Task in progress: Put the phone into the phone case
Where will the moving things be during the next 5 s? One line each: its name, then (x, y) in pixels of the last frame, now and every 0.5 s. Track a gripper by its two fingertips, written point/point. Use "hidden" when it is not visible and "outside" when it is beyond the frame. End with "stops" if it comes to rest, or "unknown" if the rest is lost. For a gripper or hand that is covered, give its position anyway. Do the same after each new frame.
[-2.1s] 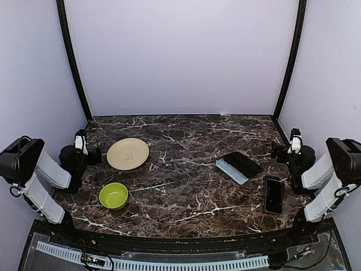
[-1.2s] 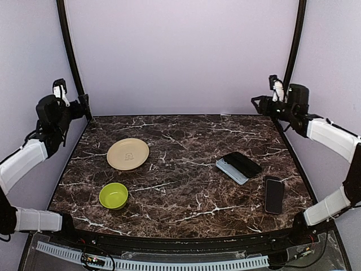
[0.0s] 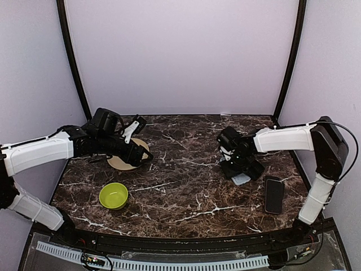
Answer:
light blue phone case: (234, 172) (221, 156) (219, 170) (216, 184) (213, 198) stops
black-screen phone with pale edges: (274, 196) (274, 196) (274, 196) (274, 196) (274, 196) (273, 195) (272, 190) (268, 195) (257, 198) (254, 199) (251, 200)
pink phone: (274, 197) (274, 197) (274, 197) (274, 197) (274, 197) (273, 196) (272, 191) (268, 196) (257, 199) (254, 200) (251, 201)
thick black phone case: (250, 164) (254, 157) (254, 157) (254, 157) (254, 157) (254, 157) (254, 157) (254, 157) hidden hidden hidden
robot's right gripper: (230, 173)/(230, 173) (217, 152)/(218, 152) (201, 201)/(203, 201) (245, 178)/(269, 181) (263, 190)/(284, 196) (264, 190)/(280, 194) (262, 184)/(279, 185) (257, 192)/(274, 192) (245, 194)/(265, 191) (240, 195)/(260, 194) (242, 196)/(264, 195)

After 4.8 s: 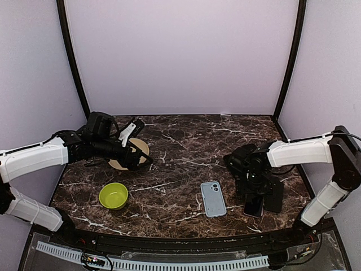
light blue phone case: (213, 199) (213, 199) (208, 199) (204, 199) (204, 199) (204, 199) (204, 199) (204, 199) (205, 199) (202, 200) (200, 201)
black-screen phone with pale edges: (254, 199) (247, 201) (236, 202) (232, 202) (236, 200) (234, 189) (229, 173) (232, 175) (232, 175) (220, 184) (202, 196)
pink phone: (254, 200) (247, 202) (236, 203) (230, 203) stops
robot's left gripper: (142, 152)/(152, 162) (142, 153)/(153, 162) (142, 153)/(152, 162) (142, 153)/(152, 163) (142, 153)/(152, 163) (151, 162)/(161, 172) (191, 180)/(202, 189) (196, 170)/(202, 179) (198, 186)/(198, 186) (183, 186)/(186, 188) (156, 166)/(173, 175)
robot's right gripper: (241, 196)/(263, 195) (244, 197)/(263, 197) (217, 199)/(239, 194) (222, 199)/(245, 196) (225, 199)/(242, 197) (227, 175)/(244, 174) (219, 165)/(235, 164) (224, 167)/(240, 164) (225, 168)/(240, 166) (208, 178)/(224, 174) (190, 191)/(206, 184)

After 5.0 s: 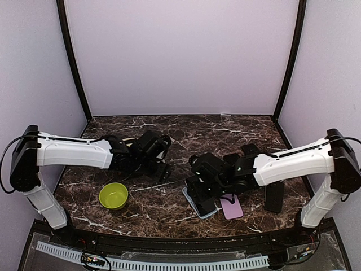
black-screen phone with pale edges: (201, 196) (202, 199) (208, 157) (207, 143) (202, 148) (196, 153) (196, 157) (199, 164) (200, 167) stops
robot's left gripper: (153, 165)/(170, 174) (152, 169)/(169, 177) (164, 162)/(177, 174) (192, 156)/(204, 167) (201, 148)/(202, 149) (195, 156)/(196, 157) (185, 157)/(187, 158) (190, 167)/(191, 168) stops
robot's right gripper: (189, 192)/(205, 184) (191, 196)/(206, 187) (197, 151)/(214, 151) (203, 128)/(217, 136) (203, 129)/(218, 137) (213, 140)/(236, 136) (217, 171)/(221, 134) (203, 180)/(195, 151) (203, 180)/(194, 152) (201, 179)/(193, 153) (199, 177)/(193, 156)

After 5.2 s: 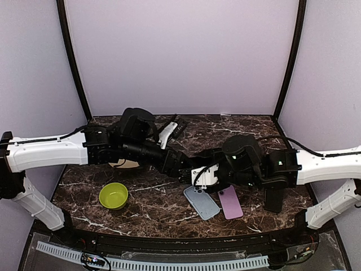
black-screen phone with pale edges: (200, 169) (195, 186) (202, 193) (202, 200) stops
robot's left gripper: (183, 159)/(196, 167) (153, 148)/(174, 158) (154, 159)/(174, 170) (155, 159)/(175, 171) (156, 158)/(175, 170) (156, 159)/(175, 171) (161, 173)/(176, 183) (160, 173)/(175, 183) (159, 172)/(174, 183) stops
robot's right gripper: (196, 179)/(196, 155) (186, 191)/(202, 180) (191, 198)/(208, 191) (193, 202)/(209, 193) (192, 202)/(207, 193) (192, 205)/(212, 194) (192, 203)/(199, 198) (195, 205)/(199, 203) (197, 208)/(204, 205) (196, 209)/(218, 196) (195, 214)/(214, 201)

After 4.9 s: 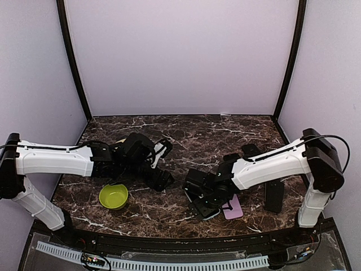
light blue phone case: (202, 202) (200, 202) (192, 183) (187, 171) (185, 183) (183, 197) (183, 199) (183, 200) (182, 199) (181, 183) (180, 179)
black-screen phone with pale edges: (202, 201) (200, 202) (192, 182) (187, 171) (185, 183) (183, 198) (183, 200) (183, 201) (182, 200) (181, 183) (180, 179)
robot's left gripper: (158, 170)/(173, 181) (160, 170)/(175, 180) (168, 176)/(183, 180) (183, 162)/(186, 163) (182, 181)/(184, 183) (183, 192)/(183, 196) (182, 192)/(183, 199) (179, 191)/(180, 194) (179, 192)/(179, 194) (160, 163)/(175, 173) (146, 169)/(164, 177)
robot's right gripper: (196, 214)/(215, 201) (195, 212)/(210, 202) (189, 197)/(205, 187) (182, 184)/(199, 173) (192, 193)/(207, 173) (187, 190)/(187, 176) (187, 191)/(186, 189) (189, 198)/(188, 186) (185, 196)/(185, 193) (181, 173)/(182, 172) (185, 166)/(194, 164)

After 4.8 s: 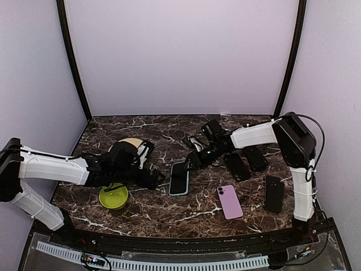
black phone case with camera cutout: (237, 167) (237, 167) (236, 167) (210, 207) (201, 219) (200, 219) (200, 217) stops
robot's left gripper: (146, 170)/(164, 177) (147, 169)/(165, 177) (146, 171)/(163, 179) (146, 171)/(162, 178) (171, 191)/(175, 194) (185, 207)/(187, 210) (183, 216)/(185, 218) (188, 212)/(190, 215) (177, 182)/(189, 194) (173, 183)/(186, 195) (172, 183)/(184, 195)
robot's right gripper: (182, 169)/(187, 169) (212, 153)/(226, 149) (221, 161)/(222, 161) (191, 216)/(190, 215) (193, 230)/(192, 222) (223, 231)/(223, 231) (215, 205)/(215, 205) (217, 185)/(229, 180) (220, 205)/(242, 198) (219, 205)/(239, 198) (221, 202)/(235, 196)

